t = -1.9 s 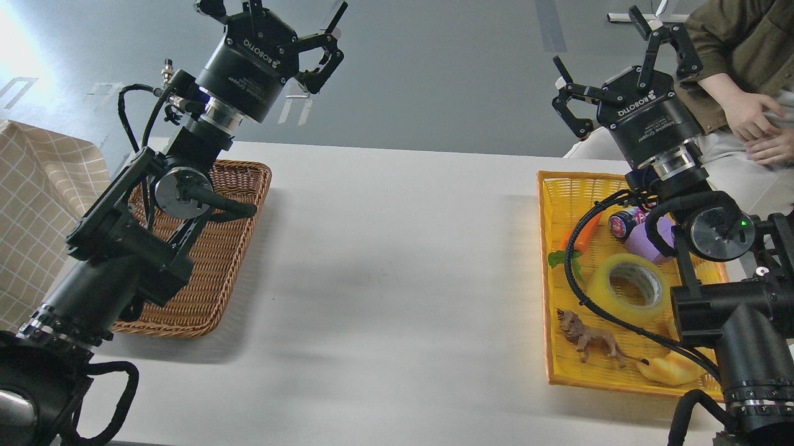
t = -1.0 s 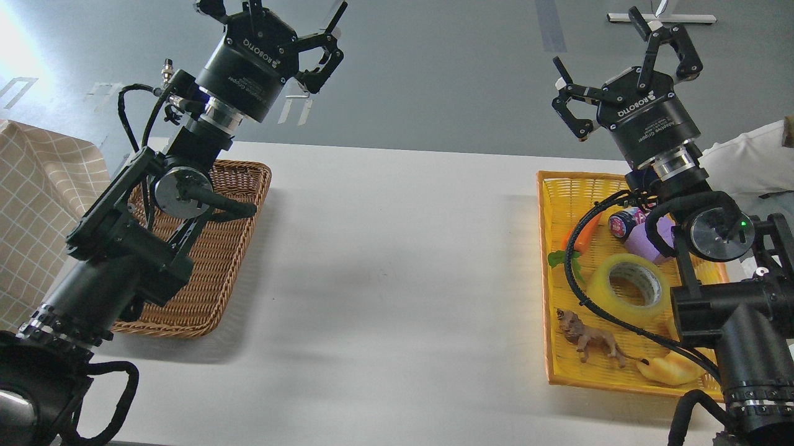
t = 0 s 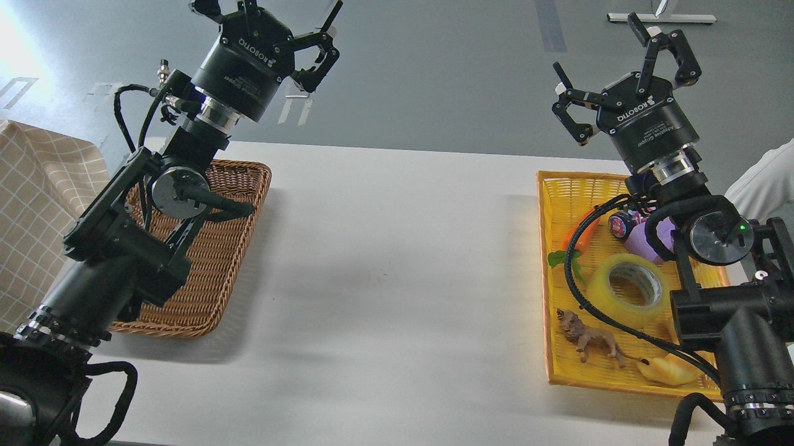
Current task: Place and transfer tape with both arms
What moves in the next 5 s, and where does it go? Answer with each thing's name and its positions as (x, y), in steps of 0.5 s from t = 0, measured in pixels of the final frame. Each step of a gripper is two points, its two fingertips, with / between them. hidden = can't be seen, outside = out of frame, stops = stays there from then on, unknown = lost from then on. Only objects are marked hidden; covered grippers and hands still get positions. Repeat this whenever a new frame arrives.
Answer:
robot's right gripper: (629, 19)/(560, 62) (629, 19)/(560, 62) (629, 16)/(560, 60) (628, 17)/(559, 60) (629, 13)/(560, 58) (630, 12)/(560, 57) (599, 22)/(539, 78) (621, 83)/(594, 143) (639, 171)/(648, 216) (650, 181)/(669, 221) (671, 161)/(688, 204)

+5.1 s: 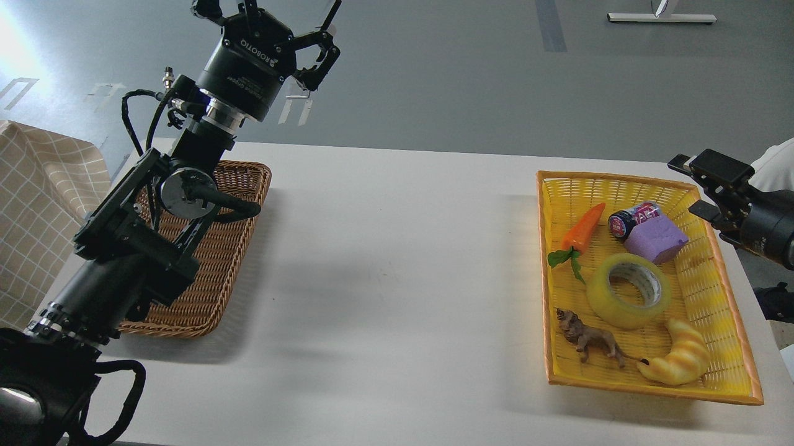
robot's right gripper: (674, 159)/(691, 202) (697, 172)/(736, 202) (690, 184)/(737, 203) (705, 218)/(761, 227) (670, 252)/(724, 250) (656, 259)/(705, 255) (646, 273)/(690, 269) (645, 278)/(688, 274) (647, 277)/(684, 274) (633, 278)/(661, 275) (636, 282)/(650, 280)

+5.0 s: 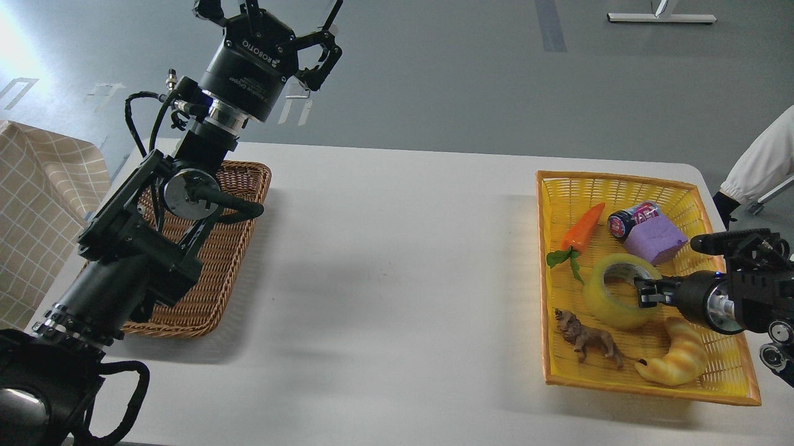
yellow tape roll: (624, 291) (621, 281) (617, 236) (567, 170) (493, 170) (440, 197) (398, 224) (412, 240) (424, 251) stops
robot's right gripper: (636, 282)/(650, 280) (641, 273)/(643, 272) (641, 225)/(643, 225) (592, 150)/(594, 149) (496, 151)/(499, 150) (439, 188)/(442, 187) (414, 211)/(420, 209) (419, 235)/(427, 233) (439, 240)/(446, 237) (431, 241)/(453, 234) (413, 227)/(456, 217)

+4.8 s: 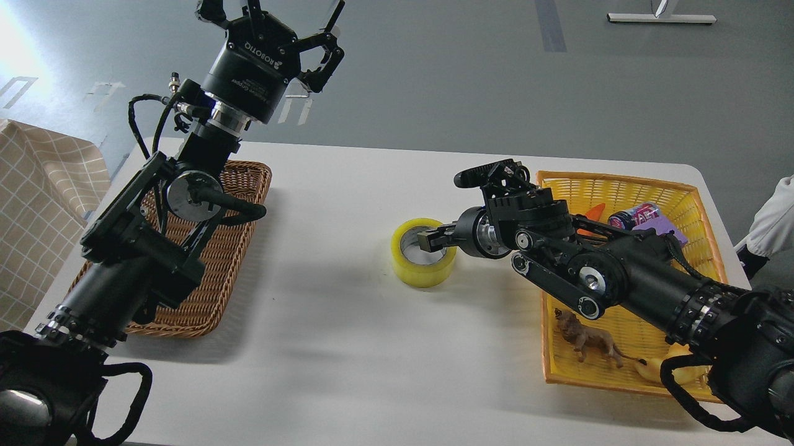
robot's left gripper: outside outside outside outside outside outside/(328, 3) outside/(327, 2) outside/(345, 21) (378, 19)/(371, 59) (415, 96)/(381, 98) (398, 181)/(358, 161)
robot's right gripper: (418, 237)/(460, 226) (398, 186)/(443, 181) (443, 69)/(478, 95) outside/(604, 35) outside outside (749, 3)/(658, 45) (721, 27)/(637, 69) (719, 29)/(637, 74) (687, 29)/(611, 79) (681, 26)/(608, 79)

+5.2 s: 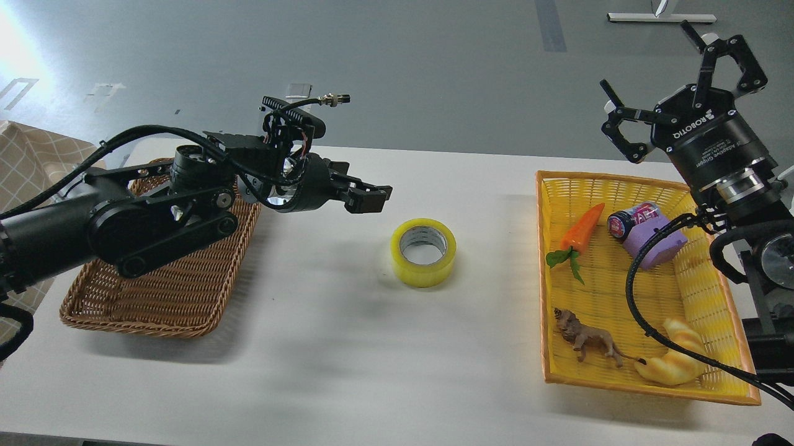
yellow tape roll: (424, 253) (424, 253) (424, 253) (424, 253) (424, 253) (424, 253) (425, 253) (426, 248) (405, 195) (302, 151) (195, 143)
robot's left gripper: (389, 192)/(350, 170) (418, 205)/(378, 185) (429, 222)/(389, 202) (426, 230)/(386, 212) (429, 238)/(391, 221) (419, 240)/(384, 225) (407, 237)/(402, 235) (408, 235)/(408, 235) (391, 177)/(391, 177) (280, 131)/(280, 131) (164, 122)/(164, 122)

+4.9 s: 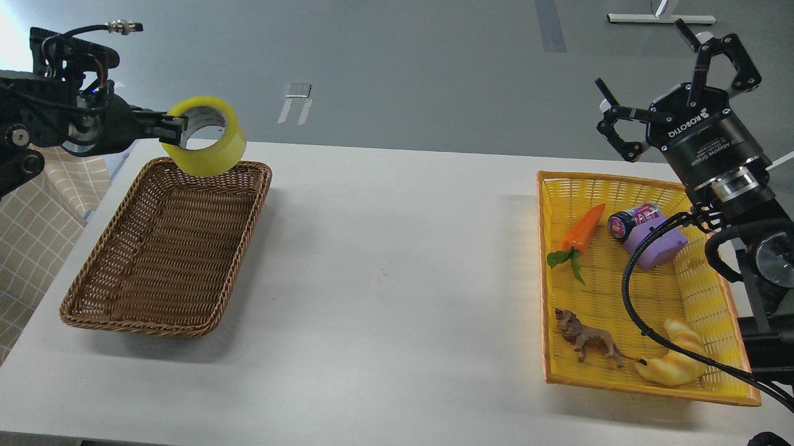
yellow tape roll: (203, 138) (157, 171) (148, 199) (169, 218) (180, 227) (180, 235) (182, 238) (185, 245) stops
robot's left gripper: (181, 120)/(181, 120) (127, 156)/(127, 156) (125, 185)/(125, 185) (148, 203)/(148, 203) (158, 214)/(158, 214) (156, 222)/(156, 222) (160, 223)/(160, 223) (173, 230)/(146, 225) (181, 211)/(141, 206) (221, 7)/(193, 42) outside
robot's right gripper: (676, 24)/(603, 77) (669, 30)/(597, 83) (669, 30)/(597, 82) (668, 31)/(597, 83) (666, 31)/(595, 83) (664, 32)/(593, 84) (663, 30)/(592, 82) (663, 29)/(592, 81) (663, 28)/(592, 80) (666, 21)/(594, 74) outside/(604, 54)

